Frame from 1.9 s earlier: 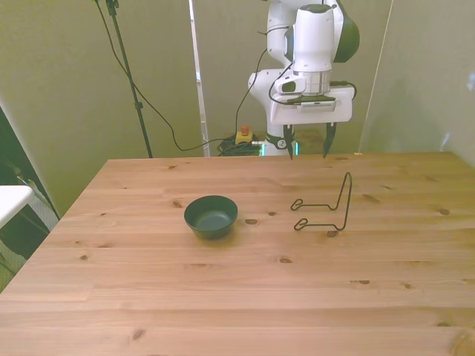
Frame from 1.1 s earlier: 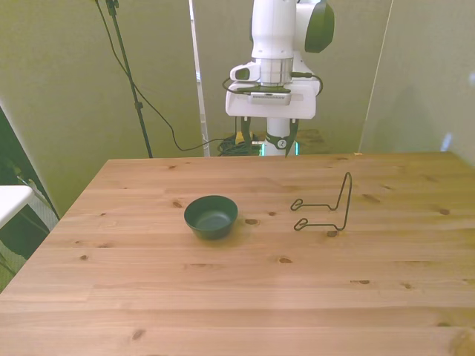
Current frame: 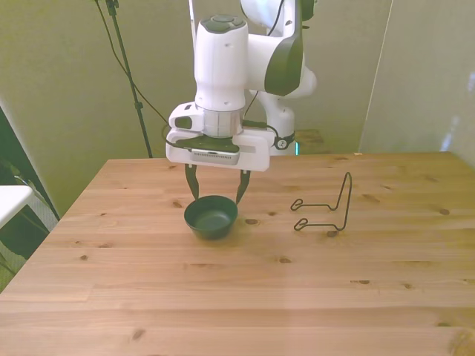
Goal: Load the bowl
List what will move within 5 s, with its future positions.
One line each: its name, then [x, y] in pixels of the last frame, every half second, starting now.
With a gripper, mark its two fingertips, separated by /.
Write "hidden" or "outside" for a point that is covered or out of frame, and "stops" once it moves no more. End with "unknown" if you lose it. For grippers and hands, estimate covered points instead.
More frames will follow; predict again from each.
dark green bowl: [211, 217] [211, 217] [211, 217] [211, 217] [211, 217] [211, 217] [219, 211] [236, 186] [261, 165] [288, 165] [308, 190]
gripper: [203, 196]/[240, 200] [216, 194]/[252, 198] [219, 212]/[253, 218] [223, 220]/[256, 226] [224, 220]/[258, 226] [232, 221]/[254, 225] [239, 220]/[247, 222] [259, 188]/[259, 188] [284, 140]/[284, 140] [296, 144]/[296, 144] [317, 167]/[317, 167]

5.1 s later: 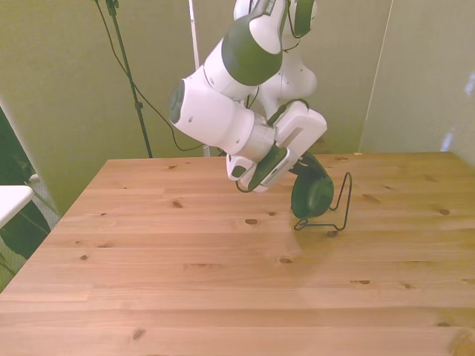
dark green bowl: [312, 195] [311, 183] [299, 167] [313, 179] [319, 188] [318, 190] [318, 189] [309, 188] [317, 191] [326, 198] [323, 196]
gripper: [324, 173]/[324, 173] [322, 160]/[322, 160] [310, 147]/[310, 147] [325, 158]/[325, 158] [331, 167]/[331, 167] [328, 170]/[328, 170] [329, 170]/[329, 170] [322, 170]/[322, 170] [326, 168]/[326, 168] [336, 177]/[336, 177] [331, 173]/[331, 173]

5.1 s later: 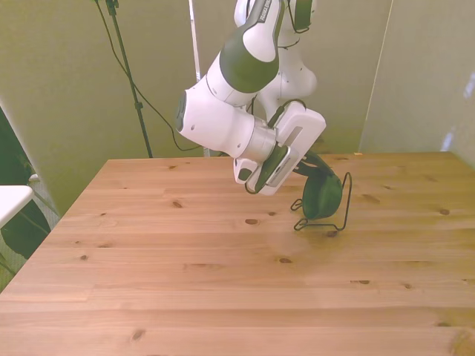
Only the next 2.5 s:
gripper: [331, 173]/[331, 173] [333, 178]/[333, 178] [334, 180]/[334, 180] [331, 181]/[334, 179] [326, 185]/[343, 172] [318, 183]/[346, 164]

